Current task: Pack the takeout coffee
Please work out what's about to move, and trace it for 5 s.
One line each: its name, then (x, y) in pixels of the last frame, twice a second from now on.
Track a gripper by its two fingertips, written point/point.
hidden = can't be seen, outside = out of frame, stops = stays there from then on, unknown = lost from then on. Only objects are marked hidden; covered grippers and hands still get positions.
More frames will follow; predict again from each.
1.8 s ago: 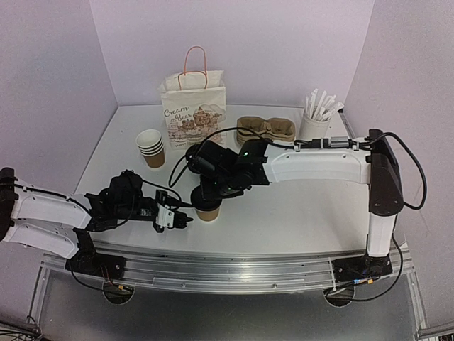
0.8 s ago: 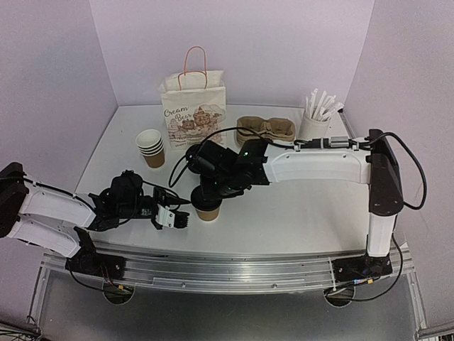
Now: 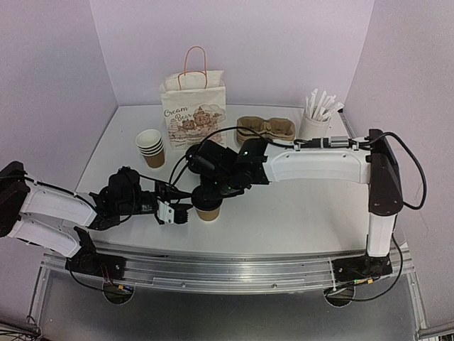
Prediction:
left gripper: (194, 195)/(194, 206) (196, 198)/(196, 205) (197, 200)/(196, 206) (197, 200)/(196, 206) (196, 201)/(195, 211) (192, 204)/(190, 217) (193, 192)/(190, 216) (198, 178)/(194, 211) (198, 186)/(195, 216) (199, 190)/(196, 217) (200, 190)/(198, 214)
right gripper: (205, 198)/(205, 194) (206, 198)/(206, 193) (206, 198)/(206, 193) (207, 199)/(207, 194) (206, 198)/(206, 194) (203, 195)/(203, 191) (198, 182)/(196, 178) (214, 185)/(211, 182) (218, 202)/(217, 198) (218, 204)/(218, 199) (216, 200)/(215, 195)

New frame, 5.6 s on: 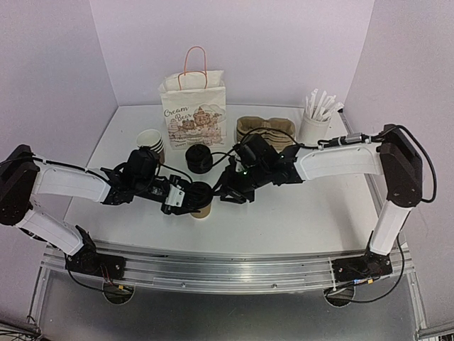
brown paper cup: (199, 205) (197, 203) (196, 203) (195, 204) (194, 204) (193, 204) (191, 206) stops
black plastic lid: (199, 194) (196, 193) (194, 194) (193, 194) (193, 194) (192, 194) (189, 197) stops
left gripper: (201, 191)/(201, 211) (200, 190)/(199, 210) (199, 190)/(198, 210) (198, 191)/(198, 211) (198, 191)/(197, 211) (197, 191)/(196, 212) (194, 190)/(192, 216) (185, 195)/(182, 218) (176, 200)/(172, 221) (171, 199)/(167, 219) (172, 193)/(168, 213)
right gripper: (213, 195)/(212, 190) (210, 194)/(209, 190) (209, 194)/(208, 190) (207, 194)/(207, 191) (206, 195)/(206, 191) (205, 195)/(204, 191) (203, 195)/(202, 191) stops

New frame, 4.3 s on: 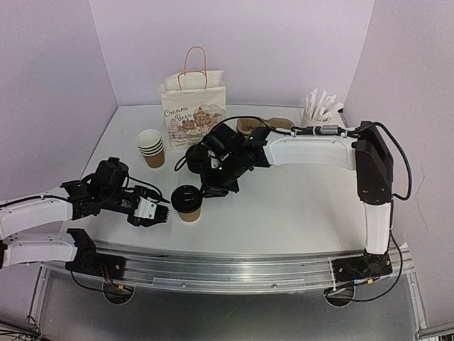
left gripper: (171, 202)/(167, 222) (172, 196)/(168, 216) (173, 191)/(169, 211) (175, 194)/(172, 214) (174, 199)/(171, 219) (171, 198)/(167, 221) (169, 177)/(167, 204) (164, 139)/(176, 165) (163, 132)/(176, 156) (162, 130)/(176, 152) (162, 129)/(176, 151)
right gripper: (200, 195)/(199, 192) (200, 195)/(200, 191) (201, 195)/(200, 191) (202, 194)/(201, 190) (201, 193)/(200, 189) (197, 190)/(196, 186) (196, 169)/(194, 165) (208, 95)/(207, 92) (199, 88)/(196, 84) (198, 81)/(195, 77) (200, 63)/(197, 59)

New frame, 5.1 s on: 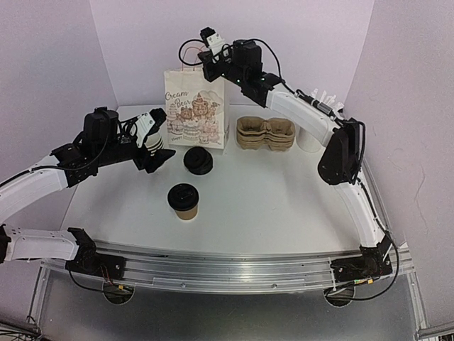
black plastic lid: (196, 158) (183, 171) (177, 178) stops
paper bag with orange handles: (196, 107) (200, 93) (209, 88) (225, 117) (228, 174) (227, 181) (240, 181) stops
left gripper: (162, 129)/(176, 151) (162, 130)/(176, 152) (160, 130)/(174, 152) (159, 130)/(172, 152) (159, 131)/(172, 155) (160, 130)/(172, 157) (164, 133)/(175, 160) (167, 135)/(177, 161) (170, 136)/(180, 162) stops
right gripper: (201, 58)/(198, 54) (202, 38)/(199, 34) (221, 15)/(219, 12) (237, 28)/(235, 23) (227, 108)/(228, 103) (235, 123)/(239, 114) (245, 125)/(259, 108) (266, 134)/(283, 118) (285, 145)/(300, 134) (275, 166)/(277, 156) (270, 173)/(268, 162)

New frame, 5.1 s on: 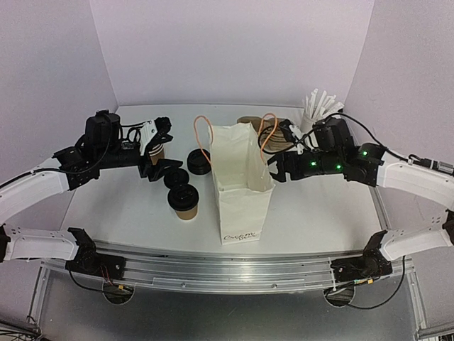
right gripper: (270, 173)/(267, 163) (270, 178)/(268, 167) (290, 136)/(287, 129) (283, 112)/(280, 108) (266, 118)/(261, 115) (265, 131)/(260, 123) (265, 131)/(260, 124) (265, 129)/(260, 123) stops

